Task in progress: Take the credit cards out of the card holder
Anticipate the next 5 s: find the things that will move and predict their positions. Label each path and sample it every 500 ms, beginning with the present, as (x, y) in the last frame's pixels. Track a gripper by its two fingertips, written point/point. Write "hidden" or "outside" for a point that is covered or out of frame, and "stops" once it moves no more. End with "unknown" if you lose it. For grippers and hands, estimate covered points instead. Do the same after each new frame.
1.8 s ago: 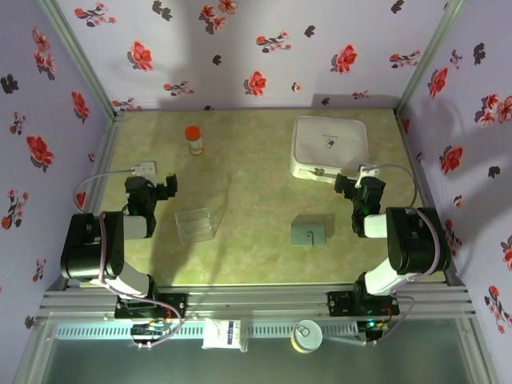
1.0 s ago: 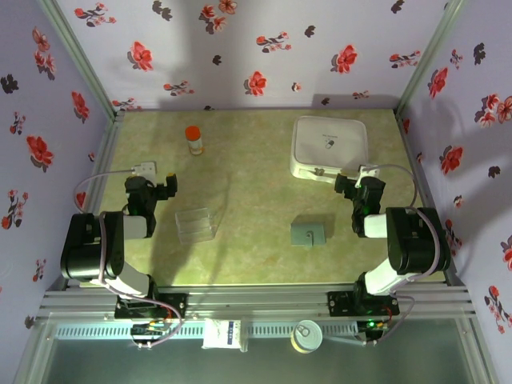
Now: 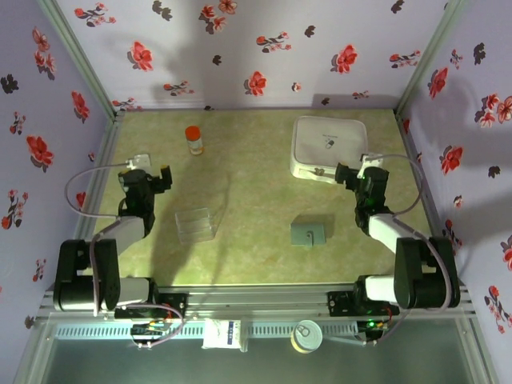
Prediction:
clear plastic box: (195, 226) (195, 226) (195, 226) (195, 226) (195, 226) (197, 221) (217, 196) (239, 176) (255, 167) (260, 166) (260, 166)
robot's left gripper: (133, 171)/(162, 167) (145, 169)/(174, 163) (161, 202)/(183, 195) (172, 217)/(182, 214) (175, 221)/(180, 220) (178, 218)/(179, 218) (196, 194)/(196, 194) (238, 159)/(238, 159) (244, 155)/(244, 155) stops
robot's right gripper: (345, 165)/(373, 169) (332, 166)/(354, 171) (306, 187)/(325, 192) (305, 193)/(324, 198) (306, 195)/(326, 200) (307, 195)/(328, 201) (308, 192)/(328, 198) (311, 192)/(331, 197) (312, 193)/(332, 198) (312, 193)/(332, 198) (310, 199)/(331, 204)

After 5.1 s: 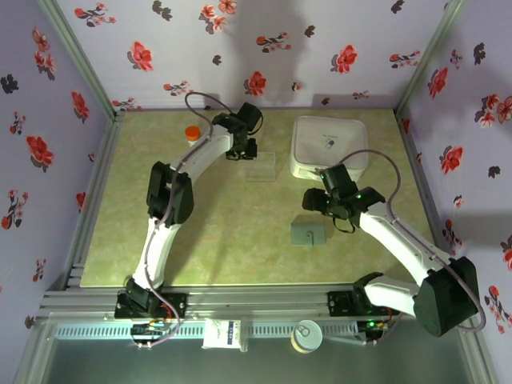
green card holder: (308, 234) (308, 234) (308, 234) (306, 232) (304, 230) (302, 229) (300, 229) (298, 229) (289, 224) (279, 221) (269, 223)
robot's left gripper: (242, 157)/(247, 157) (236, 158)/(242, 158) (235, 163)/(242, 163) (231, 163)/(238, 162) (228, 164)/(235, 163) (217, 174)/(225, 173) (227, 186)/(235, 185) (266, 209)/(272, 208) (273, 214)/(279, 212) (271, 218)/(277, 216) (249, 226)/(253, 224)
robot's right gripper: (309, 201)/(330, 207) (315, 212)/(332, 235) (314, 215)/(319, 243) (312, 219)/(315, 244) (308, 221)/(314, 239) (294, 216)/(309, 225) (291, 218)/(314, 226) (291, 225)/(311, 238) (290, 216)/(301, 226) (285, 217)/(294, 224) (262, 214)/(269, 218)

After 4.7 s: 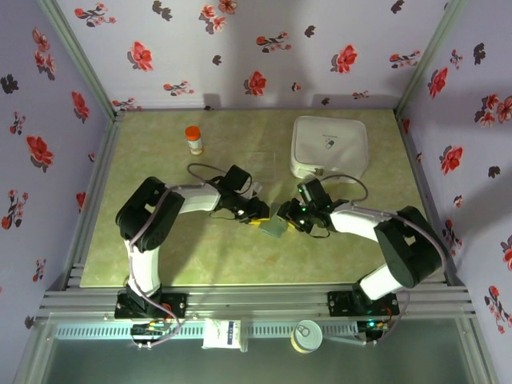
green card holder: (275, 221) (265, 224) (255, 227) stops
robot's left gripper: (265, 221)/(270, 219) (242, 231)/(246, 229) (232, 223)/(237, 220) (228, 221)/(230, 219) (229, 220)/(230, 219) (241, 224)/(241, 224) stops
robot's right gripper: (279, 215)/(287, 221) (254, 214)/(261, 219) (255, 216)/(265, 218) (247, 223)/(259, 221) (250, 228)/(261, 225) (253, 228)/(257, 227) (256, 226)/(257, 226) (263, 224)/(264, 224) (268, 222)/(271, 222) (266, 223)/(270, 223) (265, 223)/(267, 223)

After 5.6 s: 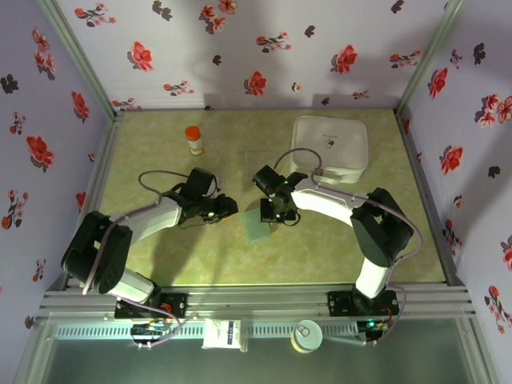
robot's left gripper: (233, 213)/(237, 211) (228, 209)/(232, 207) (225, 207)/(229, 205) (224, 207)/(228, 204) (230, 216)/(232, 215) (235, 216)/(237, 215) (231, 217)/(232, 217) stops
robot's right gripper: (272, 219)/(273, 219) (274, 215)/(275, 215) (269, 212)/(270, 212) (259, 208)/(260, 208) (265, 208)/(266, 208) (285, 216)/(286, 216) (280, 219)/(280, 219) (283, 214)/(284, 214) (284, 216)/(285, 216) (289, 218)/(297, 218) (289, 216)/(298, 216)

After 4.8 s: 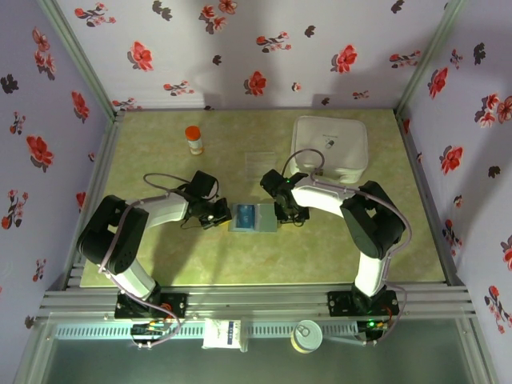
robot's left gripper: (230, 219)/(230, 219) (230, 213)/(231, 213) (240, 213)/(240, 212) (238, 216)/(238, 216) stops
robot's right gripper: (289, 219)/(297, 218) (280, 207)/(289, 207) (254, 214)/(264, 215) (246, 210)/(252, 212) (246, 213)/(252, 215) (248, 215)/(254, 217) stops

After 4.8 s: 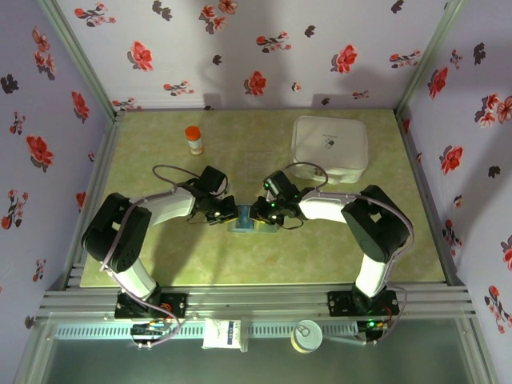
blue credit card: (246, 216) (246, 216) (246, 216) (246, 216) (248, 217) (249, 217) (250, 217) (250, 217) (253, 216) (262, 210) (265, 187)
robot's right gripper: (252, 216)/(256, 218) (249, 214)/(254, 216) (249, 214)/(253, 216) (251, 216)/(255, 218) (252, 213)/(257, 215) (254, 212)/(260, 214) (255, 214)/(260, 216) (252, 215)/(255, 216) (257, 214)/(258, 215) (266, 213)/(266, 213) (272, 188)/(272, 188)

